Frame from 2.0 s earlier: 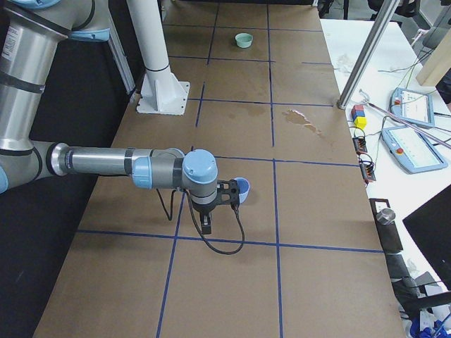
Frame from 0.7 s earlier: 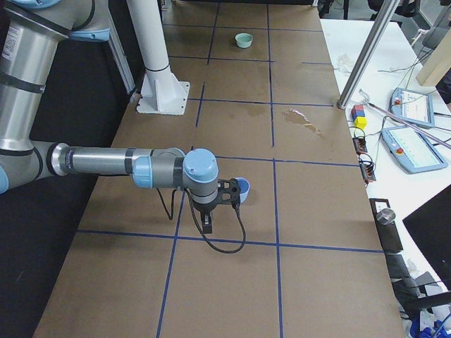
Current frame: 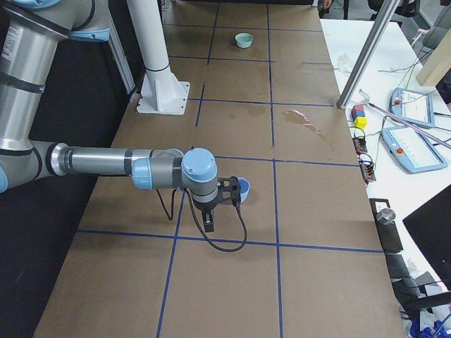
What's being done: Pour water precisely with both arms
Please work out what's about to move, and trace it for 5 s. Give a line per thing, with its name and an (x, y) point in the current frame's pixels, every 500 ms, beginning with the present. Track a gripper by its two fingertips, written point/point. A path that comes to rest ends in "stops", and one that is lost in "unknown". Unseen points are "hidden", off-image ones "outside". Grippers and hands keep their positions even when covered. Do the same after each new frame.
pale green bowl: (244, 40) (244, 40) (244, 40) (244, 40) (244, 40) (244, 40) (244, 40) (247, 42) (249, 43) (249, 54) (246, 68)
robot's left gripper: outside outside/(246, 4) (247, 16)/(248, 21) (246, 25)/(246, 30) (244, 28)/(245, 34) (243, 32)/(243, 35) (243, 34)/(243, 36) (244, 35)/(244, 35) (249, 37)/(249, 37) (251, 47)/(251, 47) (246, 61)/(246, 61)

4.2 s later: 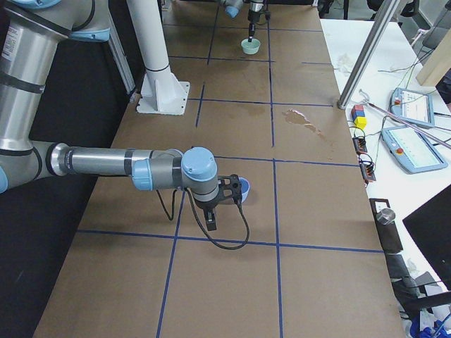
pale green bowl: (251, 46) (248, 60) (245, 74) (242, 88) (240, 95) stops
robot's left gripper: (251, 41)/(251, 41) (249, 53)/(249, 53) (243, 68)/(243, 69) (243, 82)/(243, 82) (241, 90)/(241, 90) (241, 92)/(241, 92) (243, 91)/(243, 91) (245, 83)/(245, 88) (245, 69)/(245, 74) (244, 56)/(245, 60) (246, 53)/(247, 57)
robot's right gripper: (210, 202)/(213, 226) (209, 201)/(213, 225) (209, 200)/(213, 224) (210, 197)/(213, 221) (210, 196)/(214, 220) (210, 196)/(214, 220) (211, 196)/(215, 220) (213, 192)/(217, 216) (215, 182)/(220, 204) (221, 176)/(224, 196) (219, 178)/(220, 197)

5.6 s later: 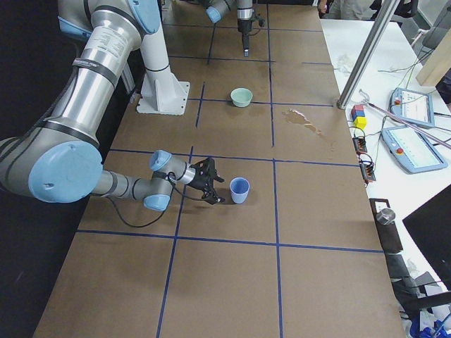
robot's right gripper: (224, 183)/(224, 201) (228, 184)/(229, 201) (232, 184)/(232, 201) (234, 182)/(234, 199) (233, 182)/(234, 200) (234, 183)/(235, 200) (237, 183)/(238, 201) (240, 182)/(241, 199) (241, 182)/(242, 200) (243, 183)/(243, 200) (245, 182)/(245, 197)

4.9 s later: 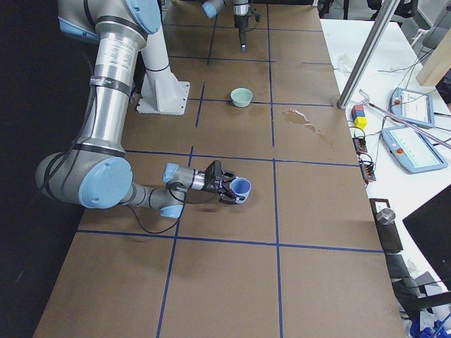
blue cup: (240, 190) (247, 171) (253, 151) (259, 132) (257, 112) (253, 106) (249, 100) (246, 96) (245, 96) stops
robot's right gripper: (244, 182)/(245, 199) (248, 174)/(250, 188) (255, 151)/(260, 163) (260, 126)/(266, 135) (258, 107)/(264, 115) (248, 96)/(253, 101) (247, 95)/(252, 96) (246, 95)/(251, 91) (244, 96)/(249, 89) (244, 98)/(249, 88) (245, 97)/(250, 85)

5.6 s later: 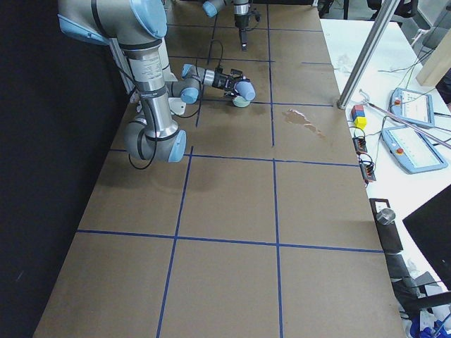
blue cup: (245, 90) (246, 87) (247, 85) (245, 87) (244, 90) (243, 107) (242, 125) (249, 144) (254, 161) (258, 177) (260, 186)
robot's right gripper: (246, 96)/(250, 83) (247, 94)/(251, 80) (247, 89)/(252, 77) (245, 85)/(251, 82) (245, 86)/(250, 90) (242, 98)/(246, 106) (244, 119)/(247, 130) (252, 139)/(253, 151) (264, 159)/(264, 173) (266, 176)/(265, 191) (265, 181)/(264, 197)

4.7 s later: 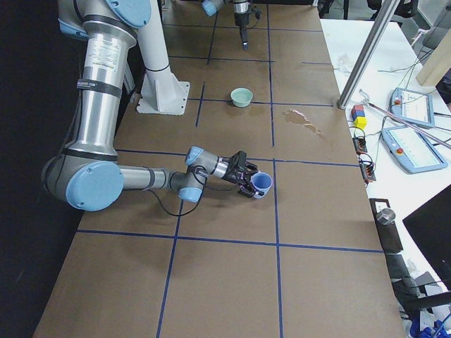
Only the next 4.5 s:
robot's left gripper: (245, 44)/(246, 49) (245, 44)/(246, 48) (245, 43)/(246, 48) (245, 43)/(246, 48) (244, 42)/(245, 47) (244, 42)/(245, 47) (244, 42)/(245, 47) (244, 43)/(245, 48) (242, 47)/(243, 52) (240, 62)/(242, 68)
robot's right gripper: (265, 179)/(264, 194) (265, 184)/(263, 199) (264, 184)/(262, 200) (262, 184)/(261, 199) (261, 182)/(259, 200) (259, 181)/(258, 198) (251, 180)/(251, 198) (238, 177)/(238, 196) (226, 173)/(227, 193) (228, 177)/(231, 197)

